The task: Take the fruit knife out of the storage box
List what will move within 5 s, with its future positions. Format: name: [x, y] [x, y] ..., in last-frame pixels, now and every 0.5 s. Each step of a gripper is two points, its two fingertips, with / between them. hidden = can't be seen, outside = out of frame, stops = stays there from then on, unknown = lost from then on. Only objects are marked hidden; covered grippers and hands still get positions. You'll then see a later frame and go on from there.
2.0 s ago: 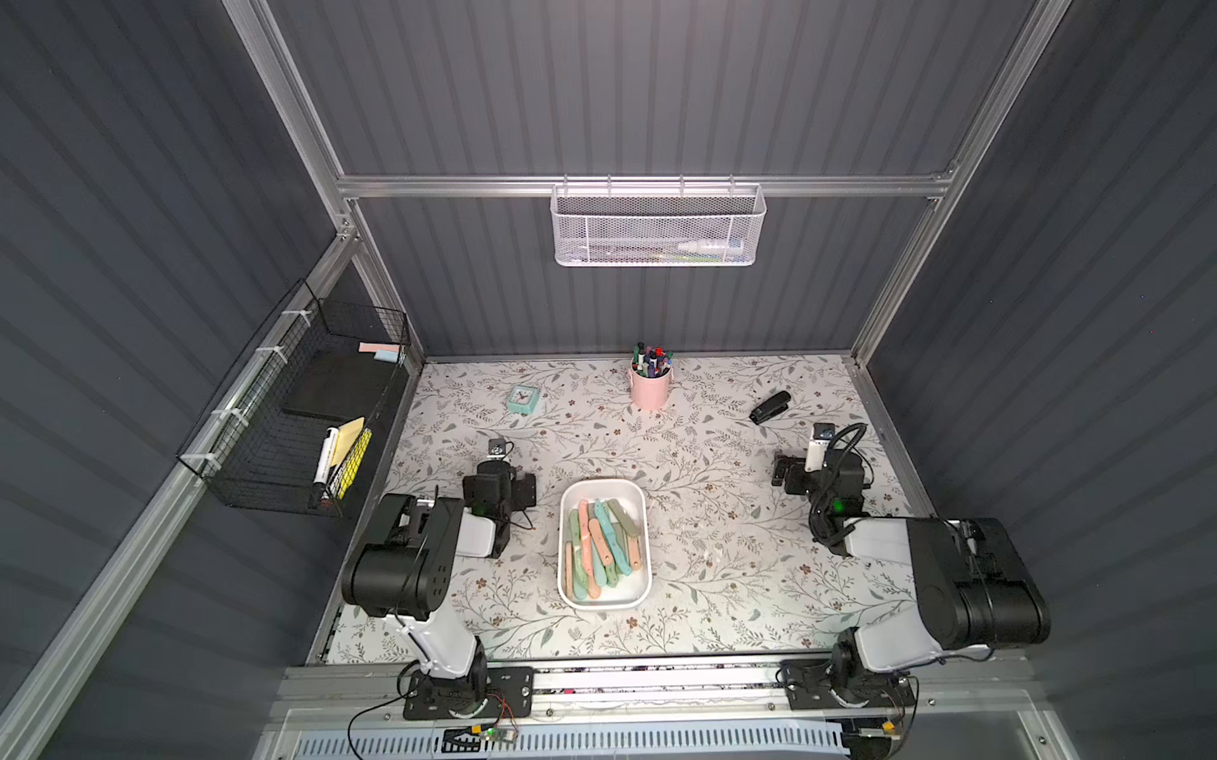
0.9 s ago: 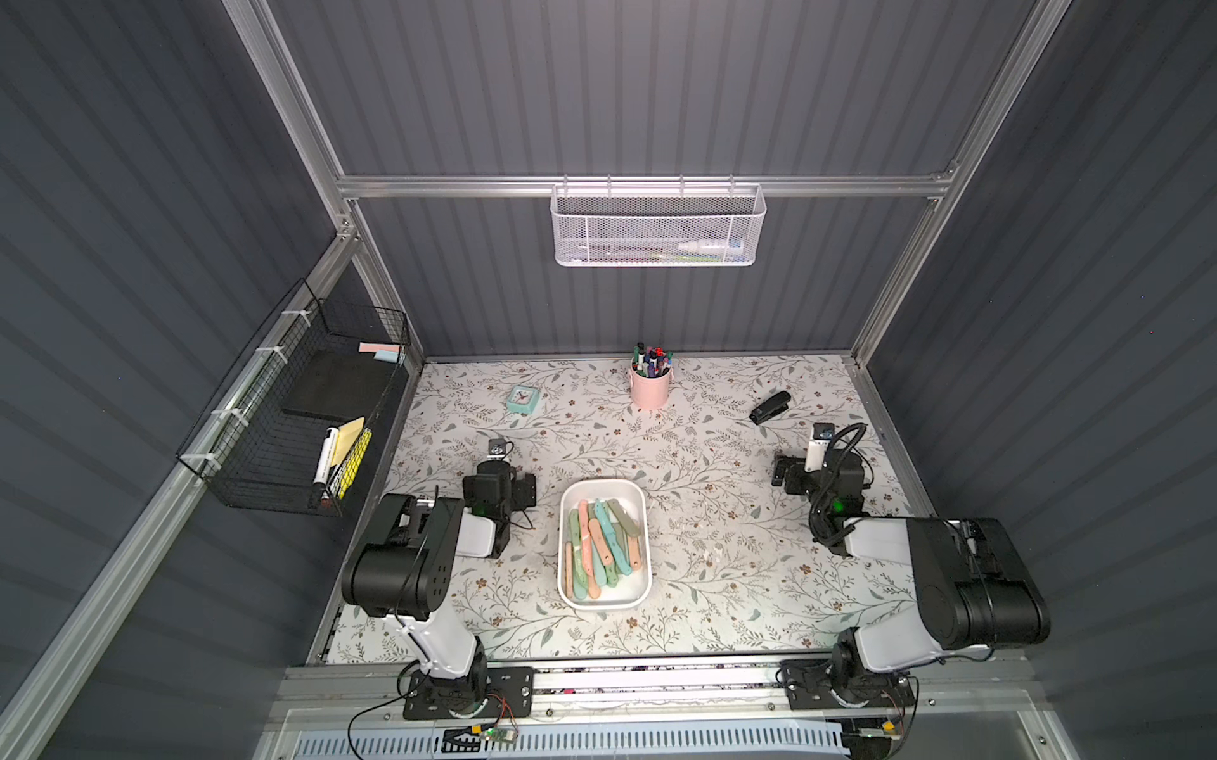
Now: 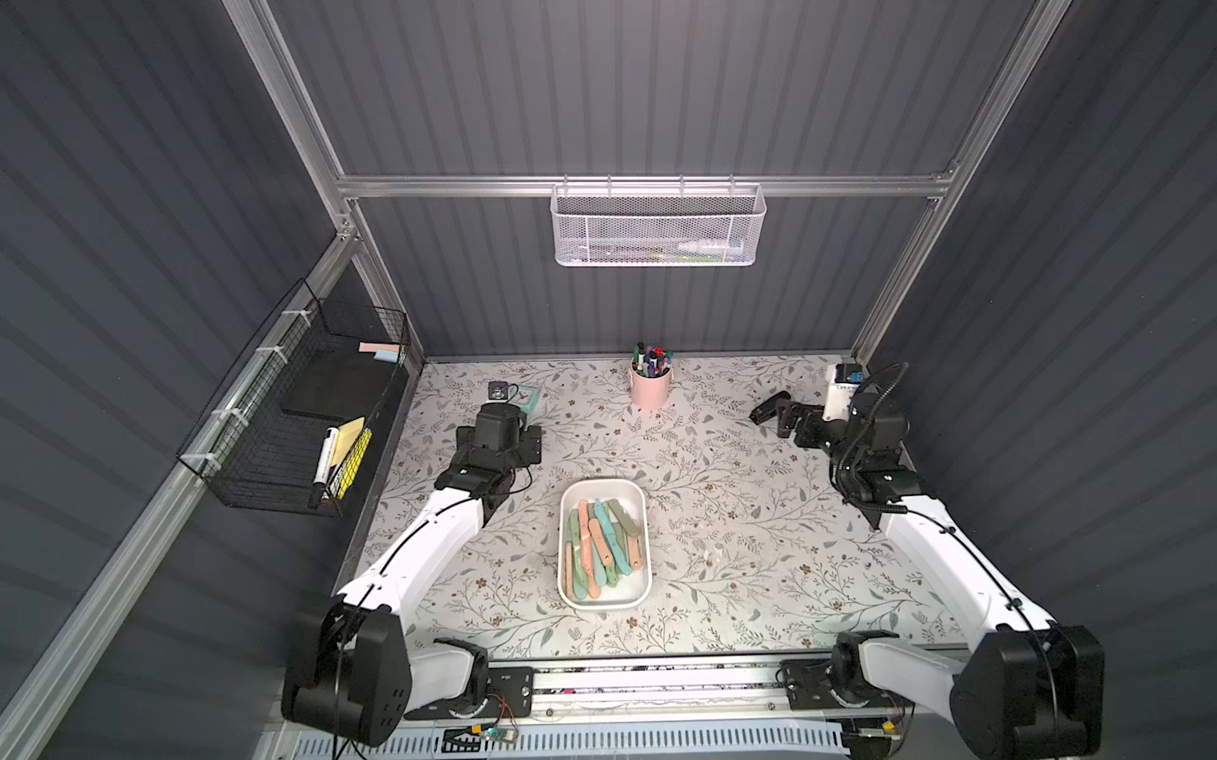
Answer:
teal fruit knife: [612, 538] [612, 538] [612, 538] [612, 538] [612, 538] [612, 538] [616, 534] [616, 530] [612, 517] [671, 477] [685, 490]
robot's left gripper: [478, 432]/[527, 431] [480, 458]/[532, 458] [485, 478]/[536, 479] [477, 490]/[529, 486] [477, 491]/[529, 487] [477, 491]/[529, 487] [477, 491]/[529, 487] [477, 491]/[529, 487] [487, 491]/[537, 489] [538, 501]/[579, 503] [549, 499]/[588, 503]
robot's right gripper: [778, 402]/[823, 405] [659, 469]/[684, 445] [611, 520]/[628, 499] [601, 538]/[618, 524] [607, 543]/[621, 532] [608, 544]/[620, 534] [613, 541]/[621, 535] [612, 535]/[618, 531] [611, 520]/[617, 517] [670, 483]/[676, 483] [684, 494]/[690, 494]

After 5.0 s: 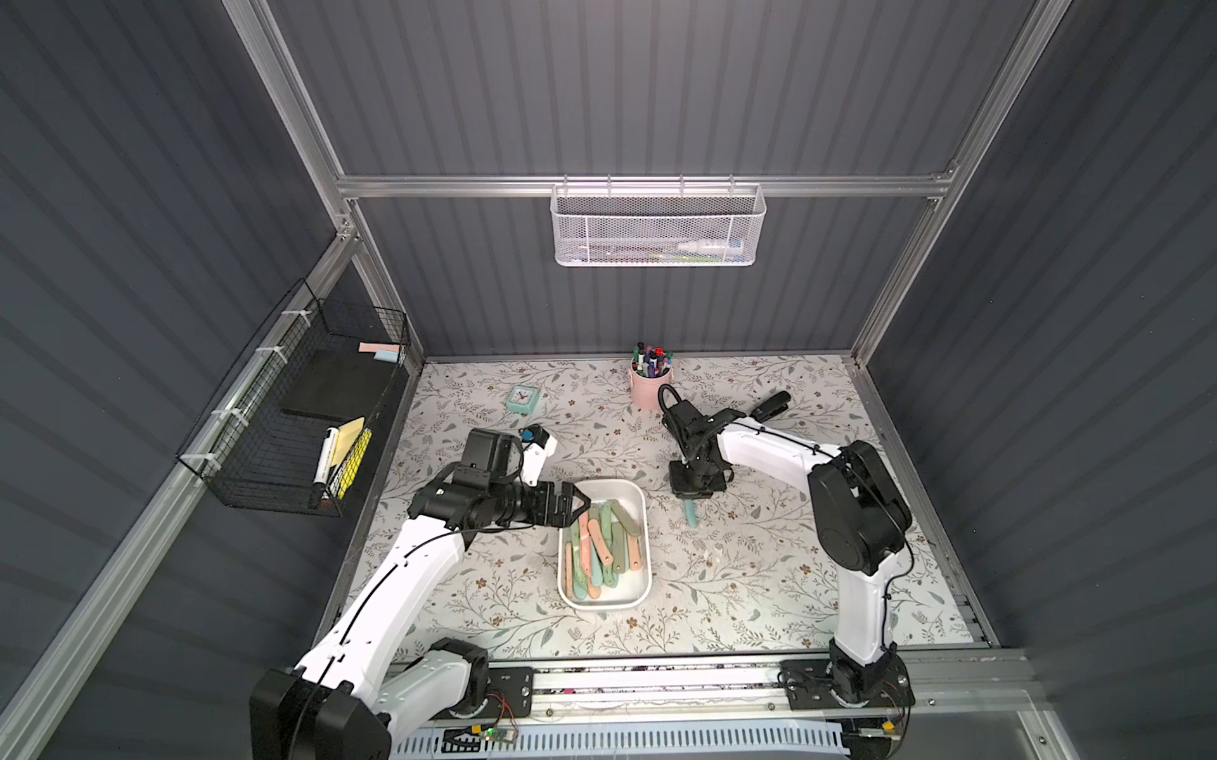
robot's left gripper: [549, 499]/[588, 503] [549, 497]/[588, 502] [549, 498]/[588, 502] [546, 497]/[586, 501] [519, 493]/[565, 496] [506, 496]/[553, 497] stops
robot's right gripper: [684, 494]/[690, 494] [684, 495]/[689, 495] [682, 494]/[690, 494] [679, 493]/[694, 492] [646, 490]/[668, 483] [604, 536]/[622, 526] [596, 547]/[611, 538] [596, 553]/[611, 544] [605, 551]/[616, 545] [608, 549]/[618, 543] [608, 534]/[617, 529]

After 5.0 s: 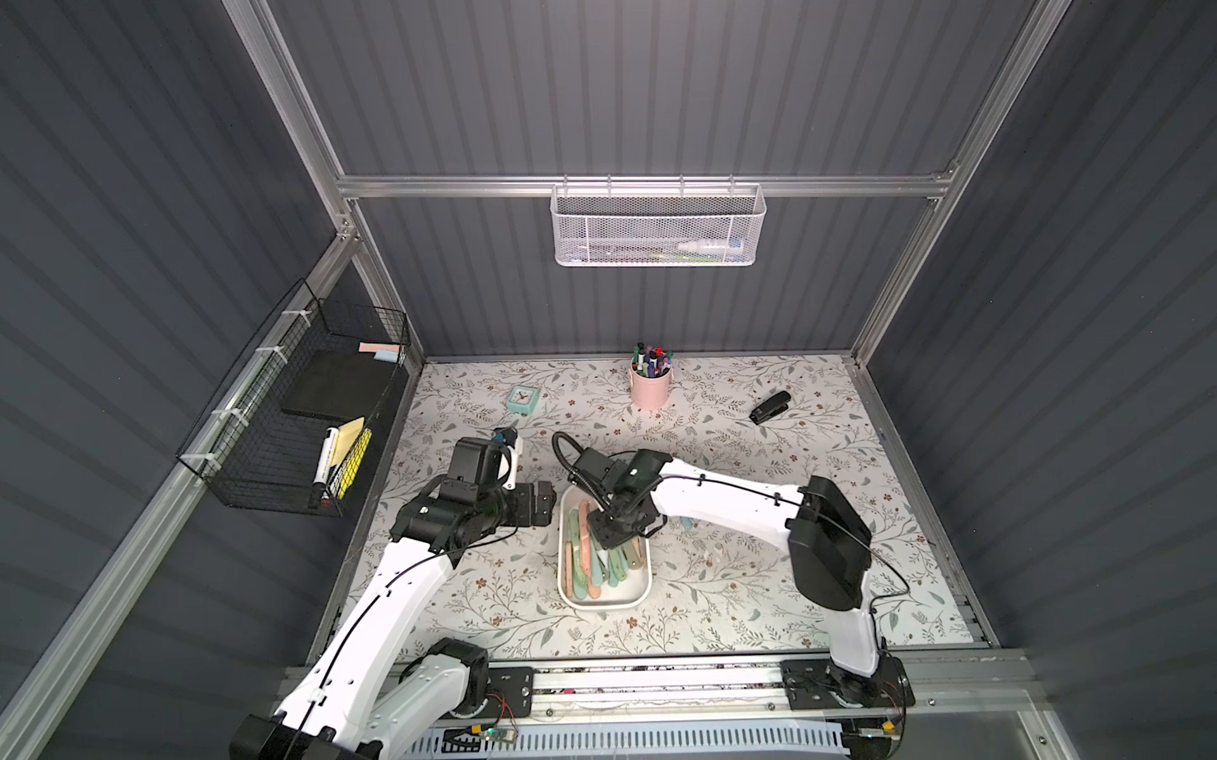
robot's left gripper: [507, 496]/[555, 497] [517, 498]/[563, 500] [547, 504]/[586, 508] [548, 504]/[587, 508] [547, 504]/[586, 507] [546, 512]/[588, 516] [567, 532]/[614, 544] [590, 545]/[619, 549] [596, 543]/[613, 545] stops
robot's right gripper: [608, 534]/[617, 529] [670, 493]/[680, 491] [694, 503]/[703, 503] [691, 500]/[701, 500] [689, 500]/[702, 499] [694, 489]/[708, 489] [700, 489]/[715, 489] stops

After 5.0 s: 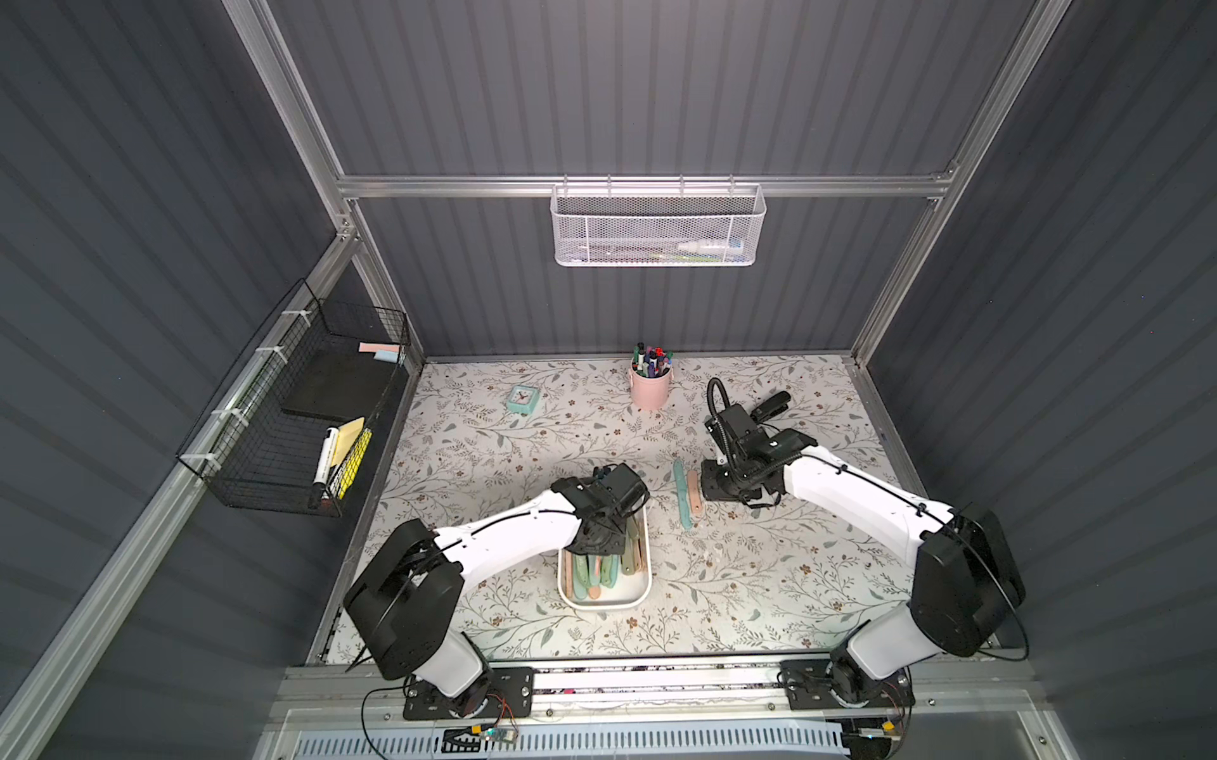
long peach fruit knife: hidden [582, 503] [544, 512] [539, 525] stops
robot's left gripper: [601, 541]/[604, 541] [580, 513]/[583, 513] [537, 531]/[540, 530] [538, 538]/[541, 537] [525, 542]/[539, 535] [507, 527]/[548, 509] [519, 508]/[563, 503] [515, 511]/[563, 514] stops
robot's right gripper: [704, 487]/[719, 487] [701, 488]/[716, 489] [699, 488]/[714, 489] [697, 489]/[712, 489] [697, 489]/[712, 490] [694, 491]/[709, 491] [626, 503]/[642, 498] [606, 530]/[623, 525] [601, 539]/[617, 536] stops

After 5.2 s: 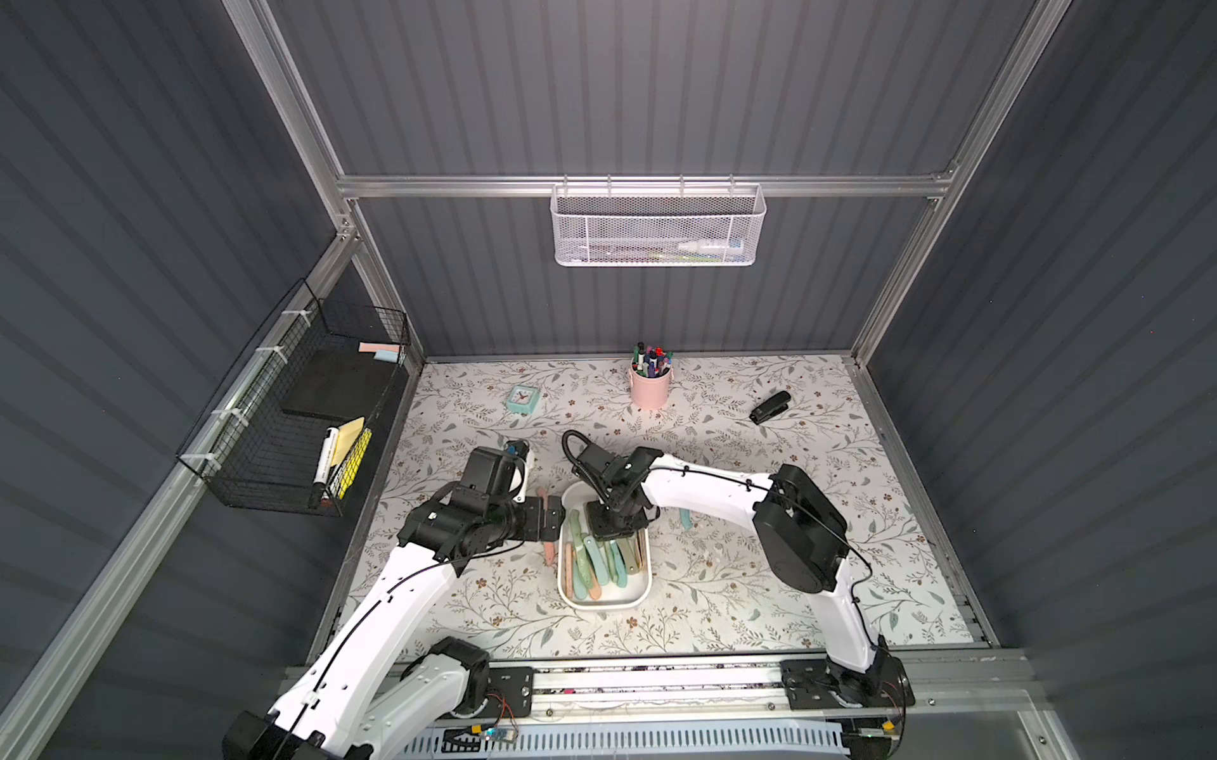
green fruit knife: [610, 547] [610, 547] [610, 546] [610, 543] [611, 538] [625, 519] [694, 495] [707, 502] stops
robot's right gripper: [604, 534]/[608, 533] [600, 534]/[612, 531] [596, 533]/[608, 530] [601, 533]/[606, 532] [603, 529]/[605, 529] [610, 511]/[611, 510] [696, 489]/[698, 489] [708, 492]/[710, 493] [703, 494]/[709, 498] [700, 480]/[718, 484] [627, 506]/[647, 499]

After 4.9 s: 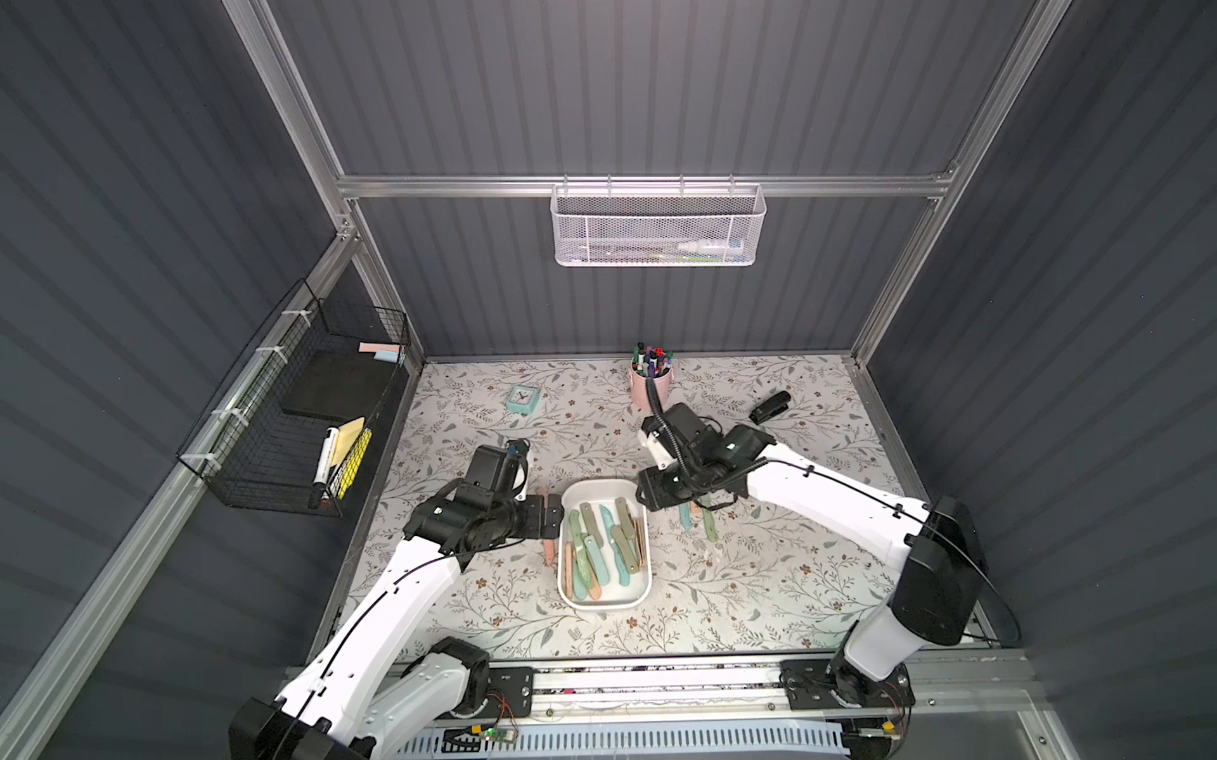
robot's right gripper: [638, 495]/[658, 489] [601, 539]/[618, 532] [595, 556]/[610, 550] [588, 561]/[603, 555] [591, 561]/[601, 557] [594, 546]/[602, 542] [592, 553]/[606, 548] [592, 561]/[606, 555] [597, 555]/[608, 551] [604, 541]/[613, 537] [701, 491]/[710, 491]

